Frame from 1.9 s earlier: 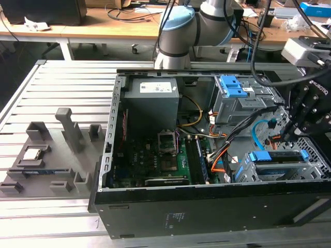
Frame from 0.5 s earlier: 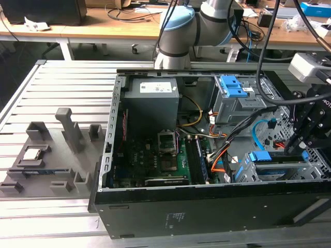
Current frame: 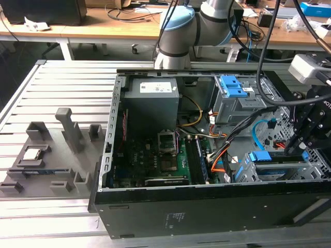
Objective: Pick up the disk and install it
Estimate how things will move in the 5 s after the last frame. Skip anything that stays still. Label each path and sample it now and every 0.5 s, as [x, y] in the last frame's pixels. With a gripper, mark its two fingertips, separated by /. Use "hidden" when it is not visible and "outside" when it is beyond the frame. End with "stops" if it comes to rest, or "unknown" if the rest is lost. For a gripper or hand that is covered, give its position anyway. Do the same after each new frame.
gripper: [292, 148]/[295, 151] [292, 147]/[294, 151] [291, 146]/[294, 150] [291, 147]/[294, 150] [292, 147]/[294, 151] [292, 148]/[295, 152] [292, 151]/[295, 154] [292, 151]/[295, 155] [295, 146]/[299, 152] [303, 139]/[306, 143] [313, 131]/[313, 131]

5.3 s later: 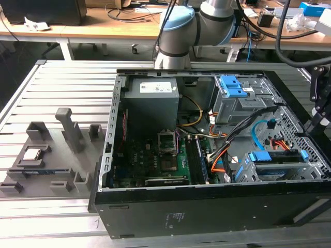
gripper: [314, 130]/[314, 131] [314, 130]/[314, 131] [314, 130]/[314, 130] [310, 125]/[319, 136] [294, 119]/[304, 131] [282, 118]/[292, 130] [274, 116]/[283, 127] [266, 119]/[276, 131] [267, 121]/[274, 129] [269, 124]/[271, 126] [269, 125]/[271, 127]

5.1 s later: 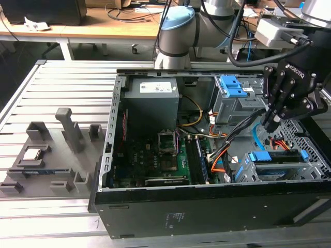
blue SATA cable: [260, 134] [261, 137] [262, 138] [264, 139] [265, 139] [266, 139] [267, 139] stops
gripper: [270, 126]/[272, 128] [274, 136]/[276, 139] [274, 138]/[276, 141] [276, 145]/[278, 148] [278, 146]/[280, 149] [281, 147]/[283, 149] [280, 148]/[282, 150] [280, 150]/[281, 152] [279, 149]/[281, 152] [283, 142]/[287, 148] [293, 133]/[294, 133]

